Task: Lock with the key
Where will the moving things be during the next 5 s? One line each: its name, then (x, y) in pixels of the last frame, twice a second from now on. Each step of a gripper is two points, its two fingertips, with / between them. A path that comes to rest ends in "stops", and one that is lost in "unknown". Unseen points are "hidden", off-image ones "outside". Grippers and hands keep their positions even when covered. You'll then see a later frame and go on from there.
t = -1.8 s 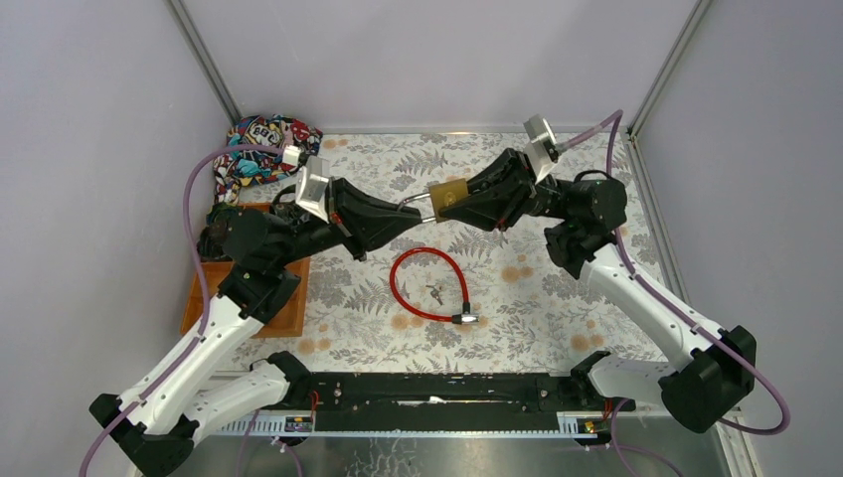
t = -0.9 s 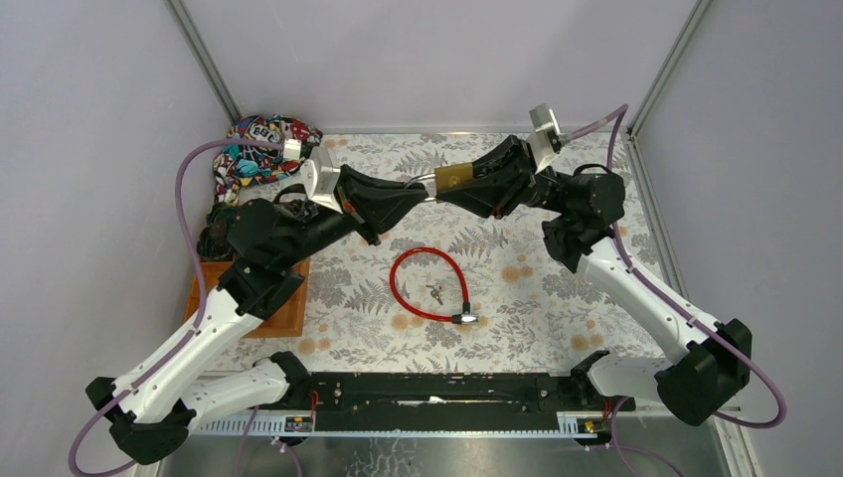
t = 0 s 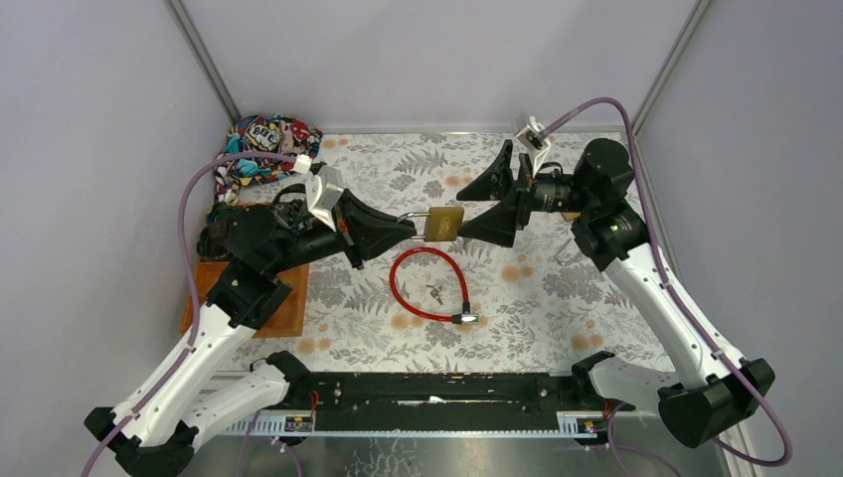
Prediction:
brass padlock: (437, 224) (433, 229) (434, 226) (420, 209) (392, 203) (369, 242) (357, 255) stops
small silver keys: (465, 237) (461, 240) (464, 238) (479, 227) (477, 227) (412, 243) (381, 249) stops
robot's left gripper: (417, 226)/(417, 226) (413, 233)/(413, 233) (415, 229)/(415, 229) (412, 226)/(412, 226) (373, 199)/(373, 199) (350, 248)/(350, 248) (348, 256)/(348, 256) (327, 266)/(339, 257) (315, 264)/(339, 247) (348, 243)/(376, 248) (352, 247)/(377, 262)
robot's right gripper: (458, 228)/(457, 195) (471, 230)/(470, 207) (459, 226)/(459, 217) (460, 225)/(460, 225) (487, 203)/(487, 203) (397, 250)/(397, 250) (379, 240)/(379, 240) (382, 238)/(383, 239) (387, 222)/(408, 227) (512, 178)/(551, 183) (571, 208)/(611, 217)

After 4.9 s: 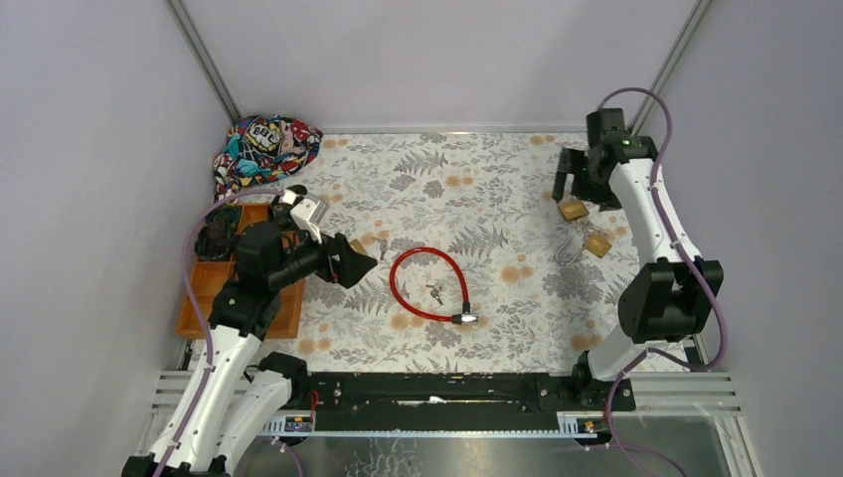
long-shackle brass padlock: (590, 246) (590, 246) (590, 246) (590, 246) (590, 246) (585, 250) (535, 230) (511, 220) (491, 212) (473, 206) (479, 213)
robot's left gripper: (352, 246)/(378, 261) (344, 248)/(371, 261) (353, 234)/(378, 248) (362, 216)/(386, 235) (366, 212)/(390, 230) (397, 226)/(413, 245) (493, 247)/(500, 283) (509, 229)/(515, 248) (496, 215)/(496, 215) (450, 204)/(450, 204) (454, 208)/(454, 208)
robot's right gripper: (559, 201)/(599, 208) (584, 224)/(619, 240) (585, 236)/(615, 255) (585, 244)/(605, 257) (590, 245)/(606, 254) (579, 248)/(598, 260) (529, 218)/(547, 232) (522, 210)/(537, 226) (510, 199)/(535, 218) (493, 213)/(502, 194) (493, 222)/(488, 194)

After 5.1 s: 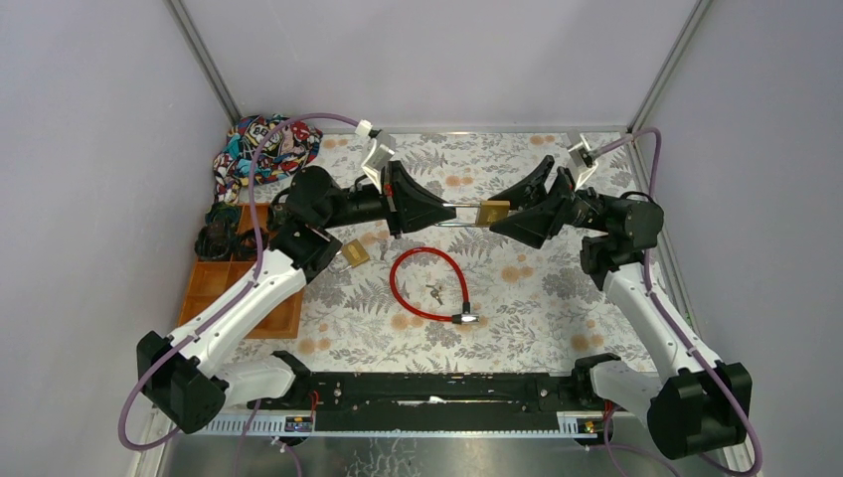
long-shackle brass padlock: (481, 213) (484, 216) (485, 206) (485, 208) (493, 205) (501, 192) (507, 180) (494, 195) (473, 210) (456, 215) (456, 216)
small silver keys: hidden (515, 235) hidden hidden hidden hidden hidden hidden (504, 224) (486, 223) (485, 224)
robot's left gripper: (457, 208)/(457, 208) (461, 210)/(461, 210) (448, 198)/(450, 220) (449, 213)/(449, 214) (464, 217)/(464, 217) (475, 204)/(475, 204) (485, 189)/(485, 189) (485, 204)/(485, 204) (459, 207)/(459, 207) (449, 216)/(449, 216) (450, 217)/(450, 217)
robot's right gripper: (491, 224)/(487, 200) (491, 220)/(490, 215) (492, 209)/(491, 203) (493, 212)/(491, 206) (497, 210)/(496, 203) (500, 194)/(500, 187) (503, 180)/(504, 172) (486, 203)/(487, 195) (498, 209)/(504, 173) (483, 222)/(484, 201) (483, 210)/(484, 204)

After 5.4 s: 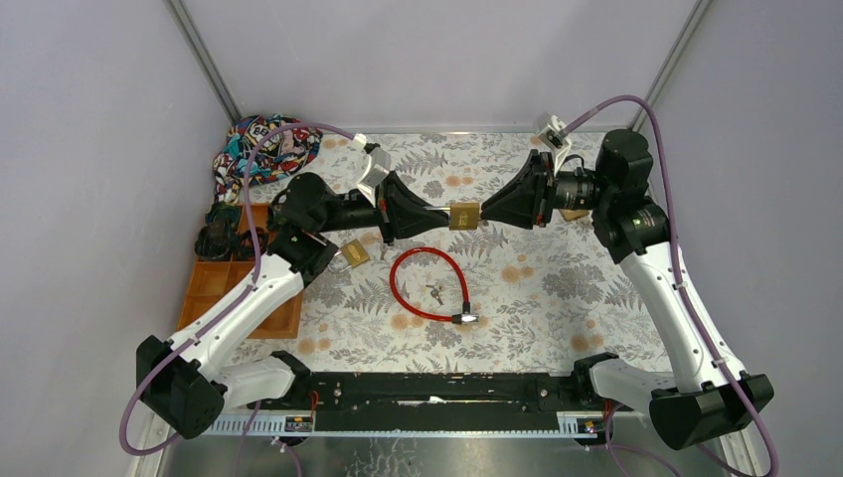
long-shackle brass padlock: (456, 215) (455, 215) (430, 201) (417, 210) (435, 229) (469, 236) stops
brass padlock: (573, 207) (573, 207) (573, 207) hidden hidden hidden hidden (573, 207) (573, 207) (562, 218) (532, 235)
small silver keys: (485, 223) (485, 223) (494, 217) (496, 223) (493, 236) (495, 247) stops
robot's left gripper: (450, 217)/(450, 217) (451, 216)/(451, 216) (423, 197)/(423, 197) (407, 206)/(407, 206) (442, 232)/(442, 232) (465, 234)/(467, 233) (449, 233)/(474, 222) (430, 210)/(460, 219) (444, 224)/(463, 249) (445, 218)/(464, 243) (442, 222)/(456, 230)
robot's right gripper: (482, 212)/(482, 205) (482, 213)/(482, 212) (497, 204)/(497, 203) (494, 198)/(495, 198) (488, 234)/(489, 234) (496, 241)/(497, 241) (505, 226)/(530, 234) (551, 207)/(586, 204) (557, 211)/(589, 208) (564, 215)/(579, 214) (508, 250)/(529, 243)

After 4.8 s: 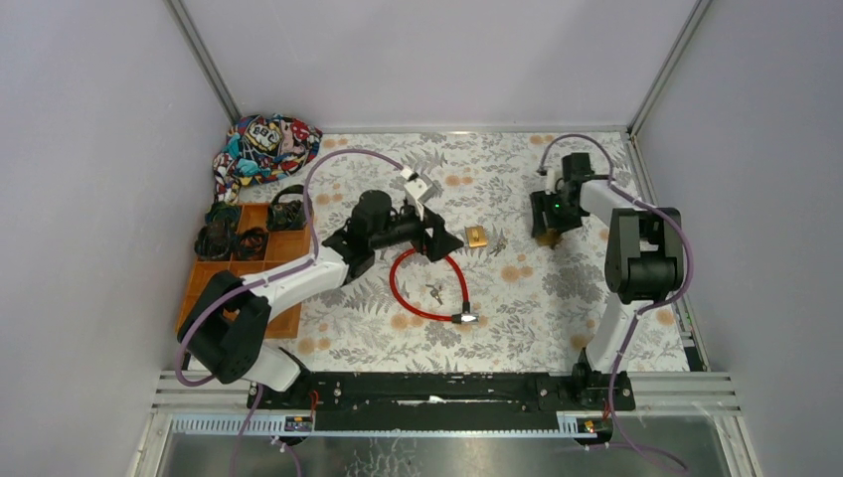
brass padlock: (548, 233) (509, 237) (490, 239) (486, 236) (485, 226) (479, 176) (489, 180) (489, 180) (487, 184) (487, 198) (490, 197)
robot's left gripper: (445, 221)/(462, 239) (444, 232)/(461, 235) (470, 224)/(482, 226) (478, 233)/(483, 235) (478, 226)/(479, 227) (474, 170)/(475, 172) (482, 173)/(482, 175) (486, 174)/(486, 177) (430, 166)/(440, 196) (456, 181)/(457, 208) (461, 193)/(461, 193)
robot's right gripper: (536, 235)/(557, 231) (497, 247)/(518, 236) (476, 253)/(495, 236) (472, 245)/(490, 227) (471, 237)/(493, 216) (498, 176)/(513, 152) (493, 189)/(492, 167) (492, 179)/(492, 177) (492, 184)/(492, 180) (492, 198)/(492, 193) (491, 208)/(492, 183)

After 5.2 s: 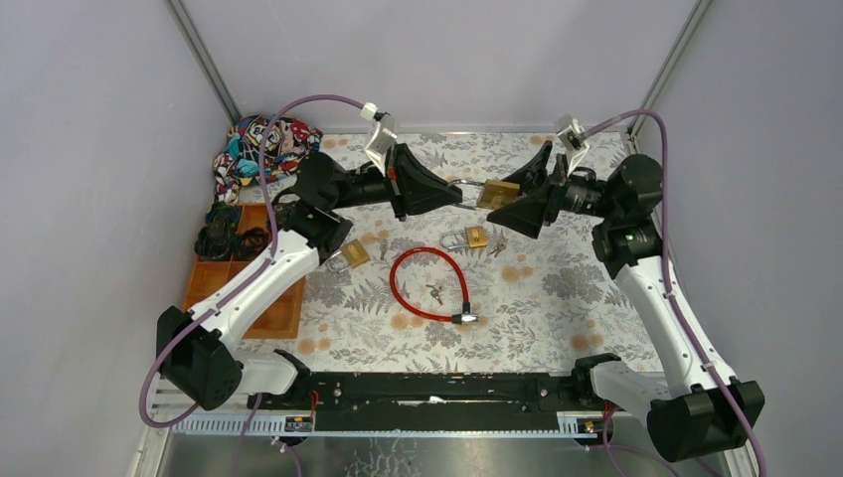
brass padlock: (491, 195) (492, 196) (493, 195) (495, 196) (499, 198) (504, 199) (508, 196) (512, 179) (514, 167) (508, 173) (503, 181)
robot's left gripper: (461, 190)/(461, 190) (462, 192)/(462, 192) (463, 193)/(463, 193) (455, 185)/(455, 199) (460, 199)/(460, 214) (467, 207)/(467, 207) (477, 206)/(477, 206) (492, 181)/(492, 181) (494, 171)/(494, 171) (484, 173)/(484, 173) (485, 175)/(485, 175)
robot's right gripper: (488, 214)/(491, 187) (490, 211)/(490, 186) (491, 199)/(491, 188) (495, 198)/(494, 193) (498, 202)/(497, 196) (500, 202)/(499, 196) (502, 202)/(502, 195) (504, 171)/(505, 165) (505, 168)/(508, 161) (494, 181)/(496, 175) (491, 180)/(492, 174)

